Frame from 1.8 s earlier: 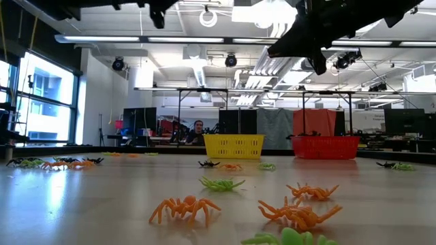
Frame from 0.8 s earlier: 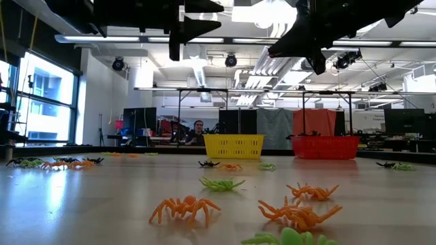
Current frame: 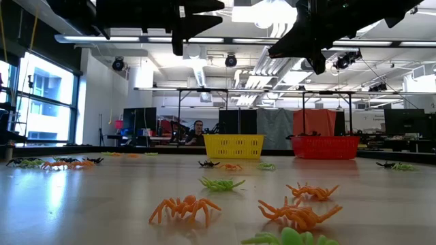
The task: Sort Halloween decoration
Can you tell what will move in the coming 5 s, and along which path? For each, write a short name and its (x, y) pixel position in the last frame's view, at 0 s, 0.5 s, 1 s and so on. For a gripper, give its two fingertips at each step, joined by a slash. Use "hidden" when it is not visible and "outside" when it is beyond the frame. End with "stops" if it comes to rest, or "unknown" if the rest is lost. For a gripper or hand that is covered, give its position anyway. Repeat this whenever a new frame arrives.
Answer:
robot's left gripper: (223, 18)/(224, 7) (222, 19)/(224, 10) (222, 20)/(224, 10) (222, 23)/(224, 13) (222, 23)/(224, 13) (222, 25)/(224, 14) (222, 28)/(224, 18) (226, 17)/(227, 5) (250, 29)/(253, 18) (269, 14)/(272, 4) (269, 15)/(272, 5)
robot's right gripper: (269, 54)/(269, 54) (270, 55)/(270, 55) (270, 55)/(270, 55) (270, 56)/(270, 56) (271, 57)/(271, 58) (273, 62)/(273, 62) (273, 62)/(273, 62) (271, 59)/(271, 59) (264, 27)/(264, 27) (265, 22)/(265, 22) (264, 16)/(264, 16)

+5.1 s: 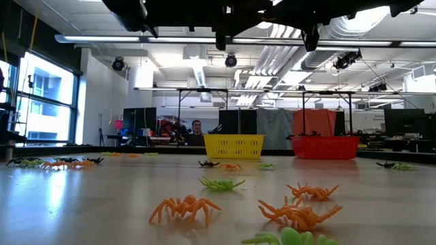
robot's left gripper: (269, 15)/(272, 5) (270, 10)/(271, 10) (270, 11)/(270, 11) (270, 11)/(270, 11) (252, 24)/(252, 24) (140, 8)/(140, 8) outside outside outside outside (170, 32)/(170, 25)
robot's right gripper: (264, 16)/(264, 16) (264, 15)/(264, 16) (264, 9)/(264, 21) (266, 27)/(268, 38) (281, 48)/(284, 58) (286, 57)/(289, 66) (291, 65)/(294, 74) (293, 69)/(297, 78) (295, 71)/(299, 80) (298, 76)/(303, 85) (350, 126)/(358, 129)

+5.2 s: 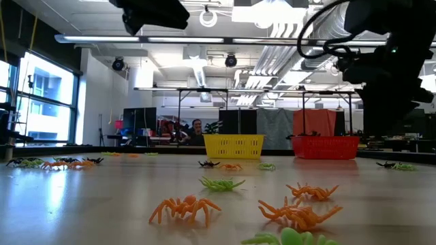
black toy spider: (387, 165) (387, 165) (387, 165) (386, 164) (367, 163) (348, 163) (344, 163) (344, 163) (341, 155) (326, 119) (316, 92)
robot's left gripper: (188, 23)/(189, 17) (196, 30)/(198, 25) (196, 30)/(198, 25) (196, 30)/(198, 25) (196, 31)/(197, 26) (195, 31)/(197, 27) (195, 31)/(197, 26) (193, 33)/(195, 28) (193, 34)/(194, 29) (192, 36)/(193, 31) (192, 38)/(194, 34)
robot's right gripper: (367, 136)/(376, 137) (385, 166)/(395, 163) (384, 172)/(391, 170) (382, 168)/(382, 168) (359, 128)/(359, 128) (344, 116)/(344, 116) (329, 131)/(336, 134) (333, 164)/(343, 165) (339, 173)/(346, 172) (334, 146)/(335, 146) (312, 92)/(312, 92)

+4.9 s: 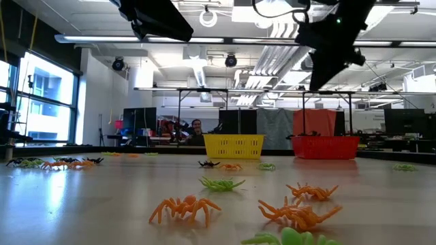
black toy spider: (315, 90) (323, 101) (323, 110) (320, 118) hidden hidden hidden hidden hidden hidden hidden
black toy spider: (209, 164) (209, 164) (209, 164) (209, 164) (209, 164) (209, 164) (212, 164) (213, 164) (219, 150) (232, 115) (255, 82)
robot's left gripper: (192, 37)/(193, 33) (195, 45)/(196, 42) (196, 52)/(199, 50) (197, 55)/(199, 53) (194, 59)/(196, 58) (193, 106)/(194, 106) (212, 159)/(211, 161) (205, 167)/(204, 168) (203, 175)/(203, 175) (226, 136)/(226, 136) (261, 70)/(261, 70)
robot's right gripper: (312, 91)/(313, 91) (324, 106)/(325, 106) (324, 109)/(324, 109) (316, 129)/(320, 128) (310, 124)/(316, 123) (299, 99)/(304, 103) (327, 83)/(331, 90) (334, 80)/(337, 87) (333, 81)/(337, 88) (337, 84)/(340, 90) (358, 77)/(362, 83)

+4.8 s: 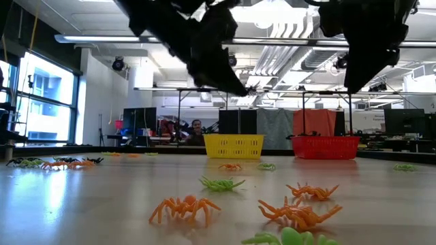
black toy spider: (247, 92) (266, 67) (279, 89) (292, 111) hidden hidden hidden hidden hidden hidden hidden
robot's left gripper: (247, 93)/(247, 93) (266, 69)/(266, 69) (301, 91)/(301, 91) (299, 113)/(299, 113) (301, 120)/(301, 120) (304, 117)/(305, 116) (309, 114)/(313, 112) (286, 111)/(288, 110) (231, 65)/(230, 62) outside outside
robot's right gripper: (348, 88)/(351, 93) (372, 60)/(376, 69) (373, 59)/(377, 68) (372, 60)/(376, 69) (371, 60)/(375, 69) (370, 60)/(374, 69) (369, 60)/(374, 69) (374, 58)/(378, 68) (406, 92)/(413, 93) (399, 107)/(404, 107) (411, 128)/(414, 124)

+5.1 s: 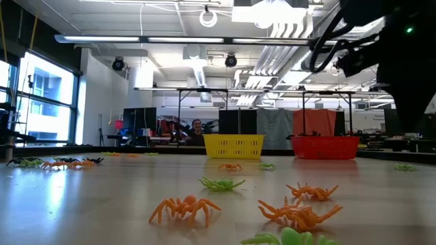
green toy spider: (405, 167) (405, 167) (405, 167) (405, 167) (413, 168) (420, 169) hidden hidden hidden hidden (250, 110)
robot's right gripper: (408, 132)/(410, 127) (433, 173)/(433, 167) (409, 156)/(413, 154) (392, 163)/(395, 161) (403, 177)/(405, 174) (400, 161)/(404, 160) (426, 169)/(429, 168) (428, 179)/(431, 178) (412, 170)/(412, 170) (282, 96)/(282, 96) (248, 111)/(248, 111)

